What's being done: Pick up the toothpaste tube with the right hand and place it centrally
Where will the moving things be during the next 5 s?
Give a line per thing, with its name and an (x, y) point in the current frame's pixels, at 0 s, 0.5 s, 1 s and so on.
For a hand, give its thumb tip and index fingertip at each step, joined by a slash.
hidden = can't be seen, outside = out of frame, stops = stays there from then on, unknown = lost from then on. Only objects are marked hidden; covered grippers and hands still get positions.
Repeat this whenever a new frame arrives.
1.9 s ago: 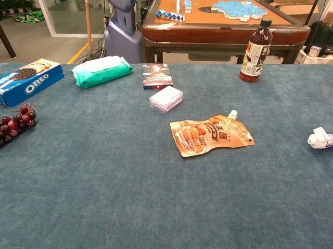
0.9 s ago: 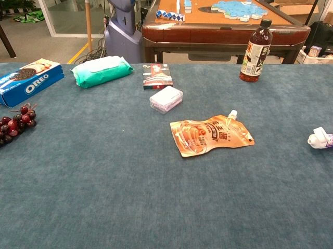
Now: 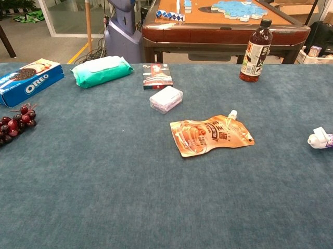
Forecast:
purple and white toothpaste tube: (332, 140) (332, 140) (332, 140) (332, 140) (330, 139) (315, 129) (276, 98) (227, 90) (184, 98) (175, 102) (170, 100)
left robot hand: outside outside outside outside outside outside (8, 99)/(43, 42) (36, 102)/(75, 54) (75, 110)/(121, 72) (87, 126)/(133, 92) (86, 132)/(131, 99)
right robot hand: outside (332, 146)/(328, 121) (332, 151)/(325, 133) (332, 149)/(326, 135) (331, 145)/(323, 133) (315, 133)/(306, 121) (273, 102)/(261, 90) (223, 93)/(209, 81) (180, 102)/(166, 91) (171, 106)/(158, 96) (168, 104)/(155, 94)

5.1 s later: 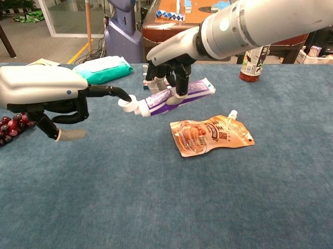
purple and white toothpaste tube: (169, 99) (168, 91) (173, 87) (163, 98) (135, 108) (100, 113) (85, 114) (69, 113) (62, 108) stops
left robot hand: (85, 133)/(130, 100) (82, 133)/(125, 102) (73, 116)/(110, 80) (42, 46)/(77, 44) (25, 7)/(64, 25) (37, 8)/(76, 25) (41, 7)/(79, 23) (50, 10)/(88, 26) (59, 16)/(95, 30) (66, 22)/(99, 30) (67, 20)/(98, 24)
right robot hand: (168, 103)/(155, 93) (164, 94)/(151, 83) (170, 90)/(159, 78) (160, 100)/(152, 86) (132, 109)/(129, 93) (96, 114)/(99, 97) (81, 115)/(86, 98) (64, 113)/(70, 97) (57, 108)/(65, 92) (55, 108)/(63, 93) (54, 105)/(63, 91)

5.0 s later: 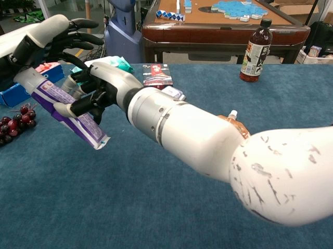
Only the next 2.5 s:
purple and white toothpaste tube: (61, 108) (96, 112) (127, 138) (127, 148) (125, 151) (125, 151)
left robot hand: (67, 20)/(98, 24) (49, 15)/(82, 19) (36, 12)/(68, 16) (29, 14)/(61, 17) (24, 18)/(54, 19) outside
right robot hand: (54, 105)/(63, 91) (89, 112)/(94, 96) (121, 140)/(116, 127) (135, 155)/(109, 118) (189, 114)/(167, 78) (249, 84)/(237, 61)

